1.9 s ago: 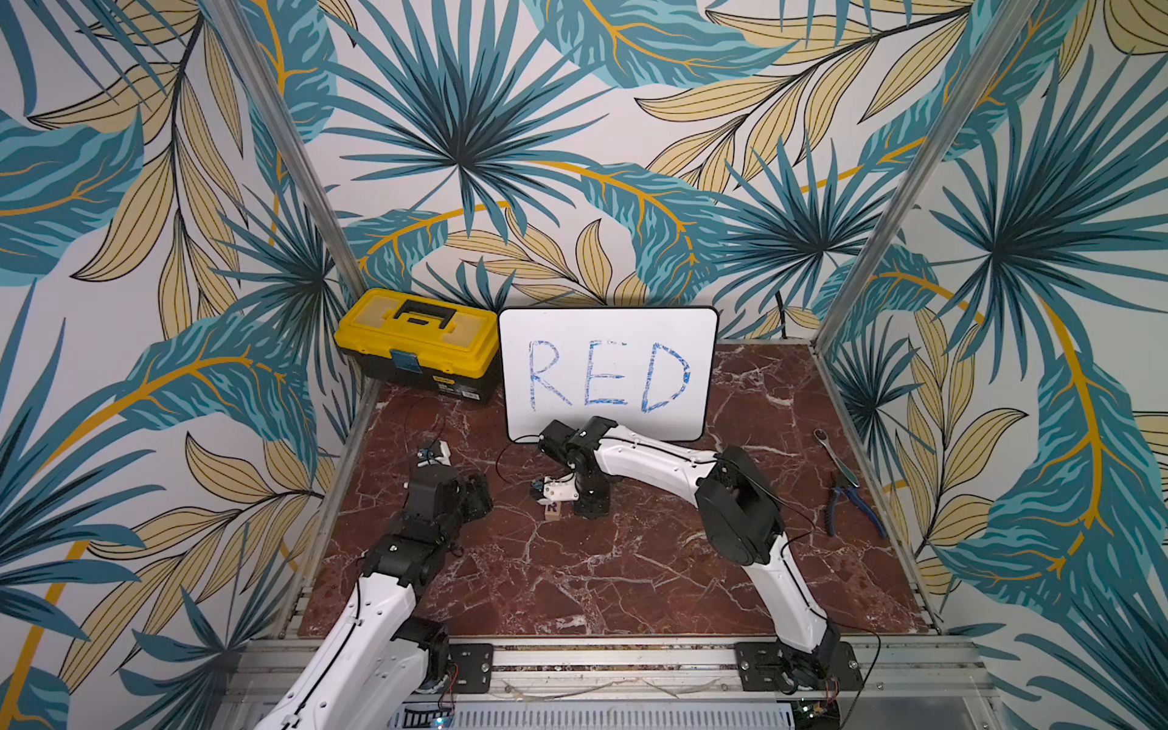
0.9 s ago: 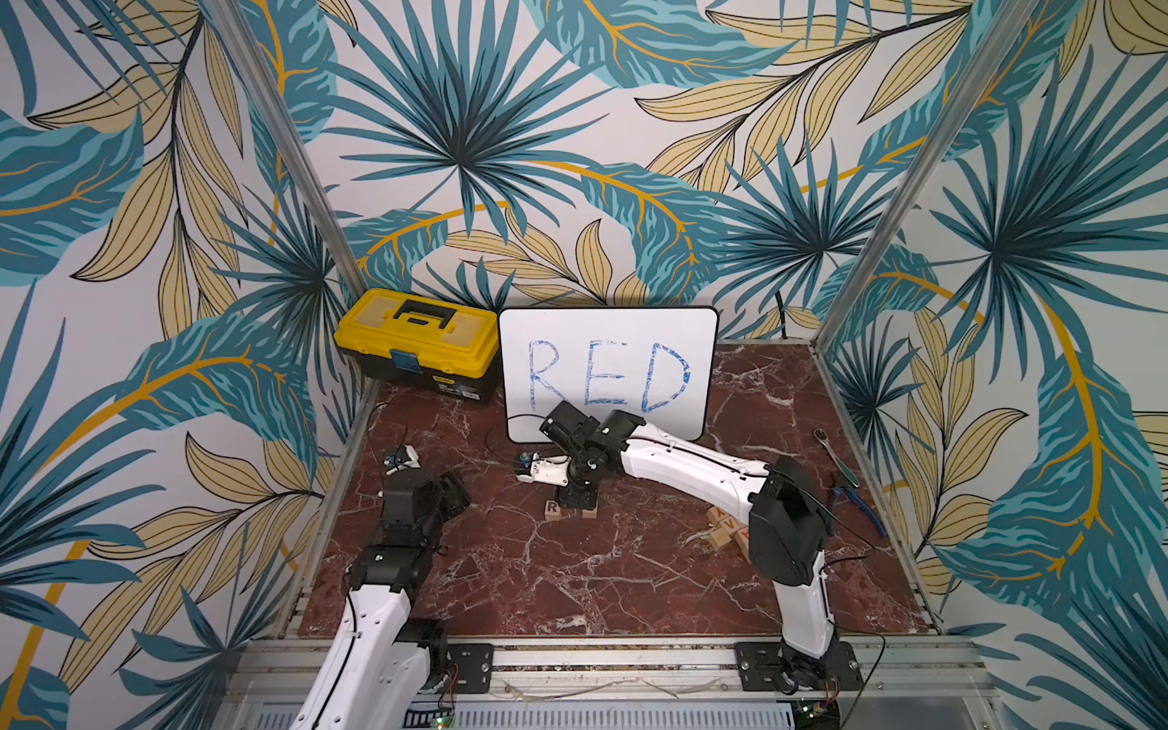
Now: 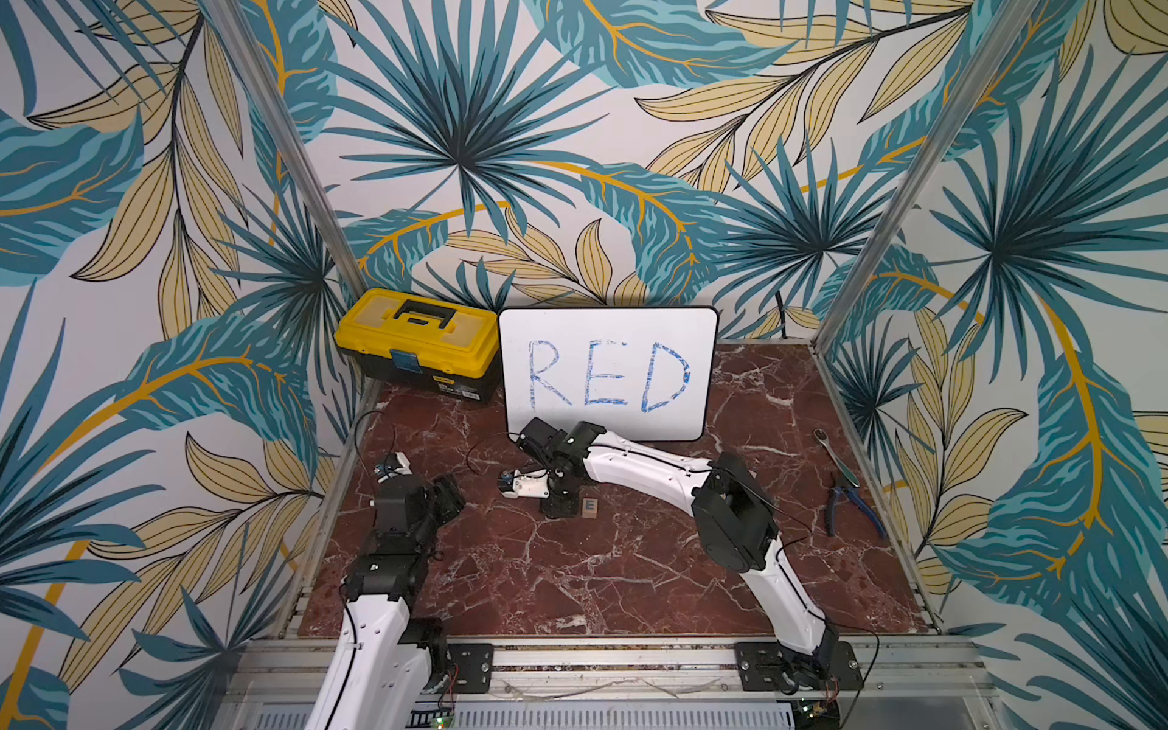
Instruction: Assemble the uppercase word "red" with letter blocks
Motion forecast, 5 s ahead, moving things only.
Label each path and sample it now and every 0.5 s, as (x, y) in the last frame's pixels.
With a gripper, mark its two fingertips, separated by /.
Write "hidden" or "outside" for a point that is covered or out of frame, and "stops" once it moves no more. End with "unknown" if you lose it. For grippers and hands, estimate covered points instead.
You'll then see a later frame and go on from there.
robot's left gripper: (424, 495)/(452, 478) (424, 496)/(452, 479) (424, 497)/(452, 479) (424, 497)/(452, 479) (424, 497)/(452, 479) (424, 497)/(452, 479) (427, 495)/(455, 480) (469, 474)/(500, 469) (509, 446)/(539, 446) (511, 442)/(541, 441) (501, 441)/(532, 439)
robot's right gripper: (551, 517)/(553, 498) (552, 519)/(553, 503) (553, 518)/(554, 504) (553, 517)/(554, 504) (554, 517)/(556, 502) (554, 518)/(556, 501) (559, 491)/(563, 472) (643, 453)/(658, 439) (729, 469)/(750, 469) (723, 477)/(740, 476) (719, 473)/(733, 471)

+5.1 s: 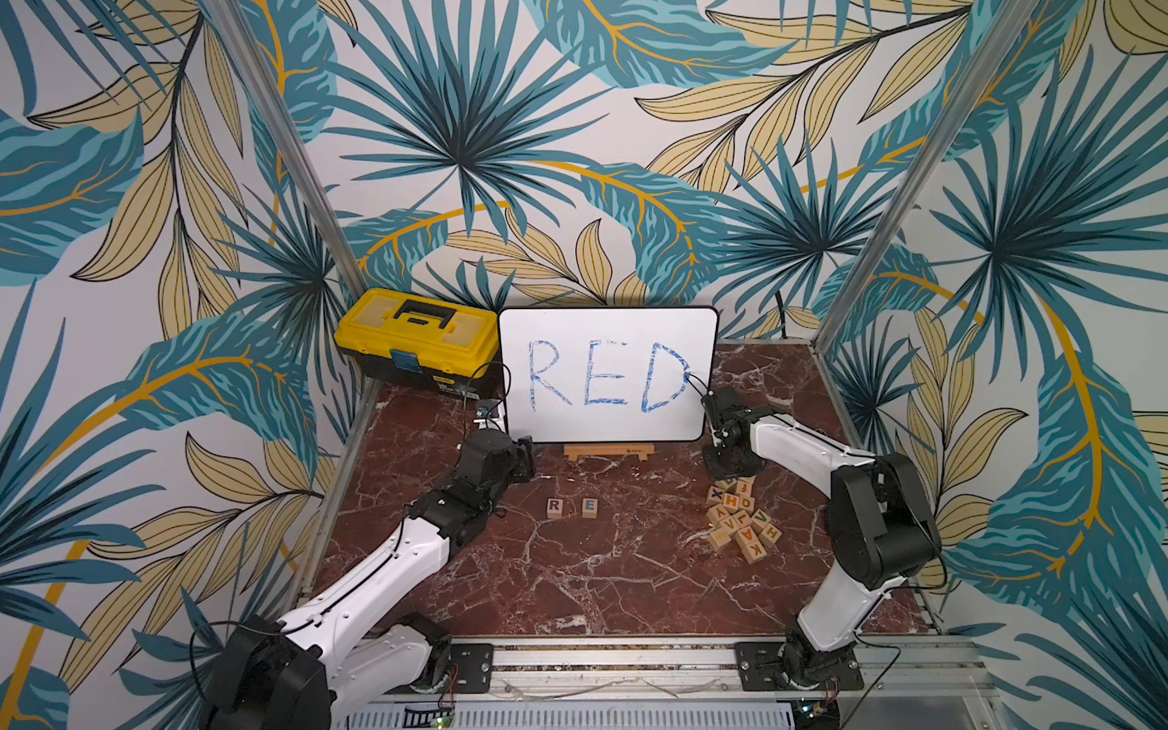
robot's left gripper: (499, 441)/(530, 439) (496, 441)/(527, 439) (494, 440)/(526, 438) (494, 440)/(525, 437) (493, 440)/(524, 437) (492, 440)/(523, 437) (484, 446)/(515, 443) (478, 448)/(509, 444) stops
robot's right gripper: (718, 473)/(733, 471) (718, 477)/(734, 475) (716, 479)/(732, 477) (718, 481)/(736, 478) (719, 486)/(736, 483) (723, 488)/(736, 486) (704, 476)/(718, 474) (651, 501)/(665, 503) (639, 497)/(651, 506) (641, 508)/(650, 520) (635, 500)/(642, 512)

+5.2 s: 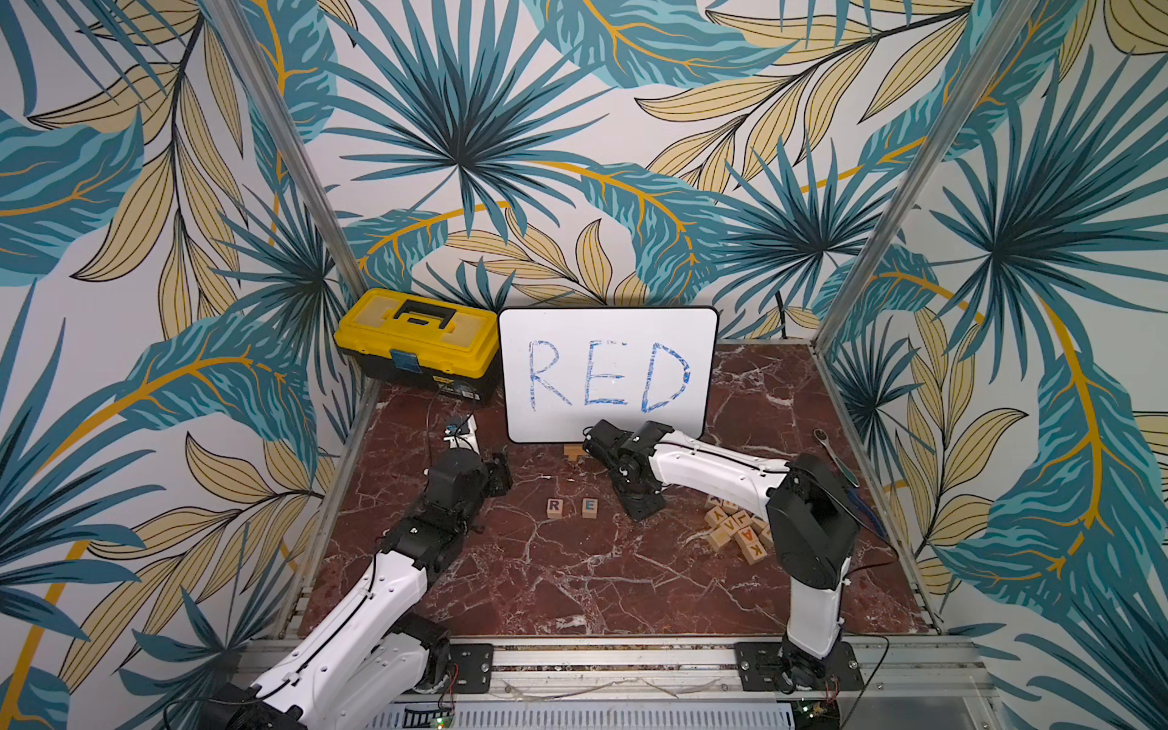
robot's left gripper: (475, 453)/(506, 449) (475, 455)/(505, 450) (487, 457)/(518, 455) (501, 460)/(530, 460) (501, 460)/(531, 460) (499, 460)/(529, 460) (497, 459)/(527, 459) stops
robot's right gripper: (631, 498)/(639, 511) (631, 498)/(638, 511) (628, 504)/(635, 516) (628, 505)/(635, 517) (625, 498)/(633, 513) (627, 483)/(638, 496) (603, 481)/(620, 473) (630, 512)/(640, 496) stops

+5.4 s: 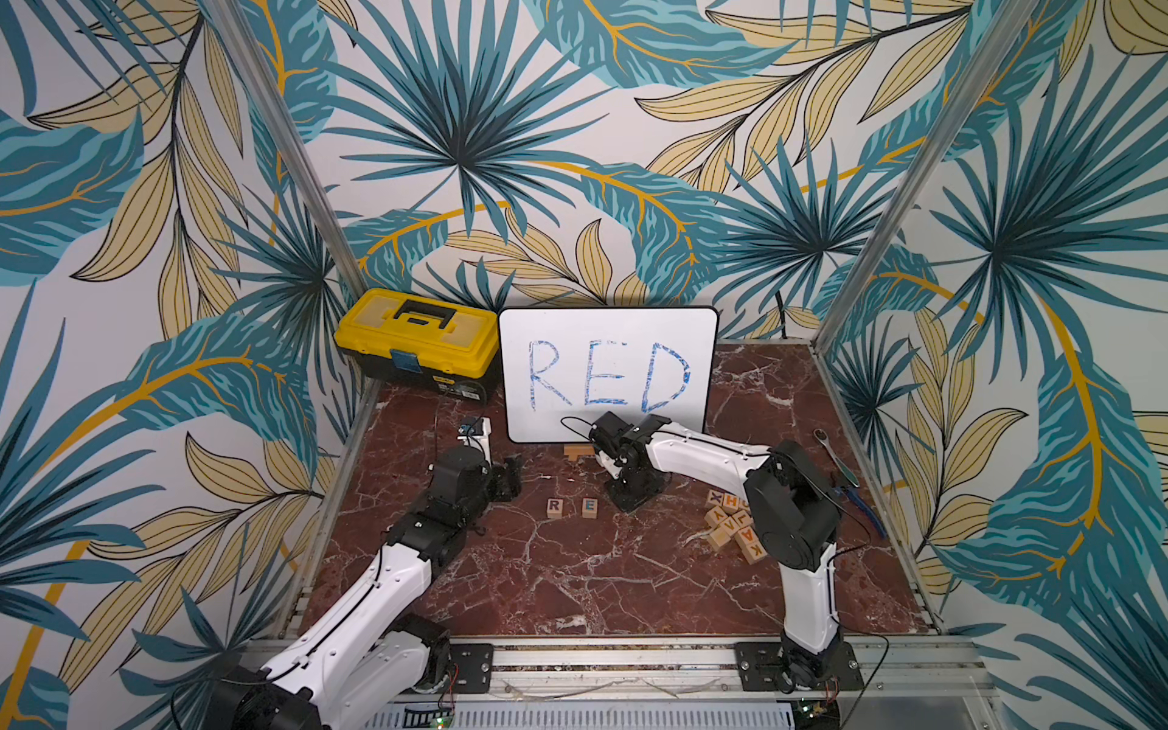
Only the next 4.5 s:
robot's left gripper: (489, 458)/(520, 457) (489, 458)/(519, 457) (488, 458)/(519, 457) (488, 458)/(519, 458) (487, 458)/(518, 457) (483, 458)/(520, 457) (472, 457)/(518, 454) (423, 443)/(473, 428) (419, 450)/(467, 440) (426, 439)/(473, 435)
robot's right gripper: (624, 508)/(635, 501) (623, 506)/(636, 502) (622, 506)/(635, 504) (618, 510)/(631, 509) (618, 509)/(631, 510) (614, 504)/(637, 504) (611, 480)/(647, 477) (730, 423)/(785, 430) (766, 438)/(817, 452) (756, 435)/(802, 447)

